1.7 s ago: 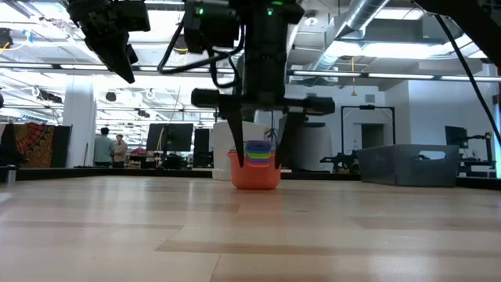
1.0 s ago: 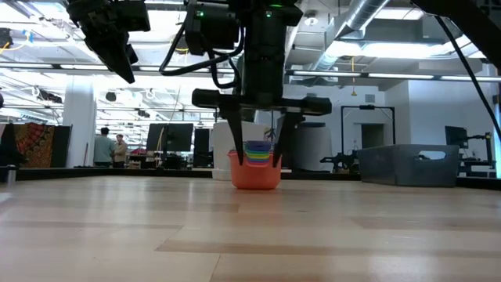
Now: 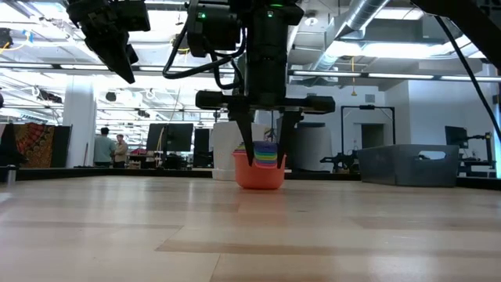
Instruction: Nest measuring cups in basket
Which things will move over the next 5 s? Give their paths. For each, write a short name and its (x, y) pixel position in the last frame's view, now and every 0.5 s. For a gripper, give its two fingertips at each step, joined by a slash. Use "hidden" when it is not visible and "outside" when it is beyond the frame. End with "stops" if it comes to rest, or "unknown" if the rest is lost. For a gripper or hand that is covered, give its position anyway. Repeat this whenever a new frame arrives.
stack of colorful nested measuring cups: (260, 167) (263, 167) (265, 167) (265, 167) (264, 167) (263, 167) (264, 167) (268, 165) (273, 162) (277, 159) (279, 155)
robot's right gripper: (255, 166)/(278, 167) (265, 150)/(287, 151) (262, 151)/(292, 151) (256, 153)/(290, 154) (252, 165)/(287, 167) (257, 165)/(281, 166) (260, 165)/(283, 166) (264, 165)/(287, 166) (268, 165)/(291, 165) (278, 146)/(301, 146) (277, 143)/(299, 143)

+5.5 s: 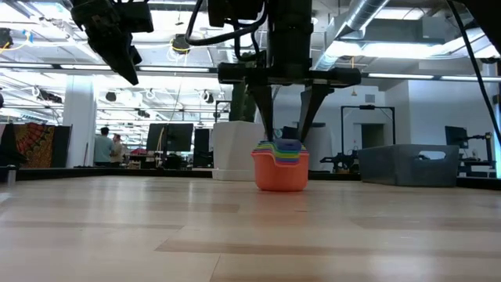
stack of colorful nested measuring cups: (280, 167) (280, 167) (280, 167) (280, 167) (280, 167) (280, 167) (280, 166) (279, 164) (279, 161) (278, 160) (277, 143)
robot's left gripper: (139, 82)/(139, 82) (138, 82)/(138, 82) (145, 79)/(145, 79) (188, 98)/(188, 98) (224, 138)/(224, 138) (247, 144)/(247, 144) (249, 146)/(249, 145) (248, 148)/(248, 148) (249, 148)/(249, 148) (249, 148)/(249, 148) (250, 143)/(250, 143)
robot's right gripper: (274, 142)/(306, 142) (287, 107)/(323, 109) (299, 117)/(332, 141) (298, 119)/(321, 150) (291, 134)/(318, 171) (309, 125)/(328, 170) (285, 132)/(303, 178) (264, 127)/(277, 173) (266, 142)/(273, 165) (268, 148)/(272, 160) (263, 128)/(265, 140)

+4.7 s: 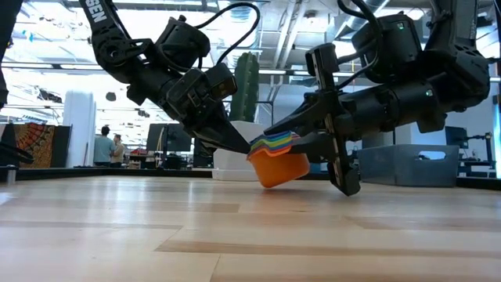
stack of colorful nested measuring cups: (278, 159) (277, 132) (305, 106) (350, 104) (373, 119) (391, 136) (391, 151) (388, 153) (385, 154) (389, 159) (395, 162)
robot's left gripper: (249, 148)/(249, 148) (252, 122)/(252, 122) (238, 123)/(238, 123) (230, 129)/(230, 129) (231, 133)/(231, 133) (239, 133)/(239, 133) (238, 135)/(239, 135) (232, 136)/(232, 136) (231, 135)/(231, 135) (231, 135)/(231, 135) (232, 130)/(232, 130)
robot's right gripper: (266, 141)/(269, 153) (261, 107)/(262, 119) (280, 82)/(282, 91) (327, 88)/(331, 94) (363, 101)/(367, 107) (375, 116)/(379, 122) (371, 132)/(376, 138) (366, 134)/(370, 139) (364, 136)/(369, 142) (366, 138)/(377, 151) (373, 145)/(385, 154)

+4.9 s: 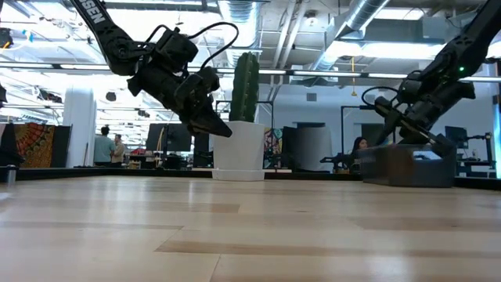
robot's left gripper: (232, 132)/(232, 132) (229, 131)/(229, 131) (225, 131)/(225, 131) (221, 135)/(221, 135) (222, 93)/(222, 93) (197, 19)/(197, 19) (158, 27)/(158, 27) (129, 53)/(129, 53) (122, 72)/(122, 72) (126, 82)/(126, 82) (126, 84)/(126, 84)
robot's right gripper: (371, 143)/(383, 153) (375, 142)/(386, 150) (376, 142)/(393, 151) (372, 129)/(387, 138) (350, 62)/(356, 74) outside outside (390, 3)/(390, 3) (406, 25)/(406, 25) (402, 38)/(402, 38) (395, 72)/(393, 74)

